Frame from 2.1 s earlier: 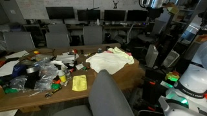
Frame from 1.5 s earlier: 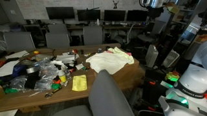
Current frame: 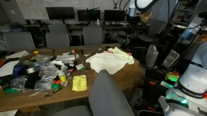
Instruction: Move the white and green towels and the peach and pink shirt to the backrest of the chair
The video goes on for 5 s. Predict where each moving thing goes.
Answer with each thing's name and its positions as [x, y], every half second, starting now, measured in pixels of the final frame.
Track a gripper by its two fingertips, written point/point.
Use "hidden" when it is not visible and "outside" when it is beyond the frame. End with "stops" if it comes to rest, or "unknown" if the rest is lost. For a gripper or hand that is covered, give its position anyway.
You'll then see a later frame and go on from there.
white towel: [108, 62] [108, 62] [108, 62] [108, 62] [108, 62] [108, 62] [108, 62] [108, 62] [108, 61] [109, 60] [113, 58]
gripper: [133, 33]/[130, 38] [131, 44]/[126, 48] [130, 51]/[125, 52] [130, 55]/[125, 57] [129, 58]/[124, 60] [129, 61]/[124, 63] [129, 63]/[126, 64] [128, 64]/[127, 64] [128, 60]/[127, 61] [130, 52]/[130, 52] [134, 45]/[134, 45]

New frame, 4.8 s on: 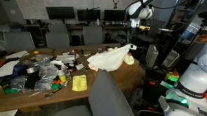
white towel: [111, 59] [115, 57] [124, 58] [133, 60] [140, 61] [134, 64] [129, 67] [125, 70] [124, 75] [122, 80] [118, 85]
gripper: [132, 48]/[132, 48] [135, 40]/[135, 40] [138, 33]/[138, 33] [144, 33]/[144, 33] [152, 38]/[153, 38] [153, 40]/[154, 40] [143, 42]/[144, 42] [132, 46]/[133, 46] [128, 56]/[129, 56] [123, 64]/[124, 65] [113, 71]/[113, 72]

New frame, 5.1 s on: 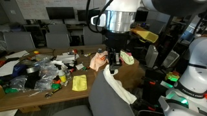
white towel: [117, 85] [112, 83] [106, 79] [103, 72] [104, 76] [105, 81] [107, 82] [108, 83] stops
gripper: [111, 71]/[111, 72] [99, 66]/[99, 66] [92, 59]/[91, 59] [91, 50]/[91, 50] [91, 51]/[90, 52] [103, 66]/[103, 67] [114, 63]/[114, 64] [121, 59]/[121, 59] [123, 55]/[124, 62] [124, 48]/[125, 59] [133, 39]/[132, 47]

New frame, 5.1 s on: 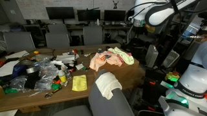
gripper: [136, 39]/[135, 45] [137, 37]/[135, 39] [129, 36]/[126, 38] [125, 42]/[121, 44] [123, 43]/[118, 45] [120, 42]/[115, 43] [118, 43]/[114, 45] [120, 46]/[115, 47] [120, 47]/[115, 49] [120, 49]/[115, 50] [121, 51]/[116, 53]

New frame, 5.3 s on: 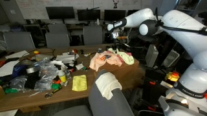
light green towel: [124, 56] [123, 55] [122, 52] [122, 48] [123, 46] [131, 48] [139, 51] [143, 55] [141, 60] [136, 64] [129, 69]
gripper: [120, 52]/[117, 53] [119, 52]/[118, 52] [120, 45]/[119, 45] [121, 39]/[121, 39] [124, 38]/[124, 38] [132, 40]/[132, 40] [141, 43]/[141, 43] [145, 46]/[146, 46] [144, 49]/[145, 49] [140, 52]/[140, 52] [131, 57]/[132, 57]

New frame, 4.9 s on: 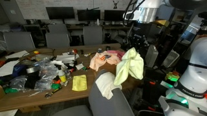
light green towel: [130, 67] [126, 75] [123, 81] [120, 88] [119, 91] [118, 94] [117, 96] [116, 98] stops
gripper: [133, 55]/[134, 55] [128, 63]/[129, 63] [125, 70]/[126, 71] [123, 76]/[124, 77] [123, 81]/[123, 81] [122, 83]/[123, 84] [119, 85]/[120, 86] [117, 81]/[121, 88] [114, 64]/[118, 76] [122, 45]/[121, 53] [123, 39]/[120, 43]

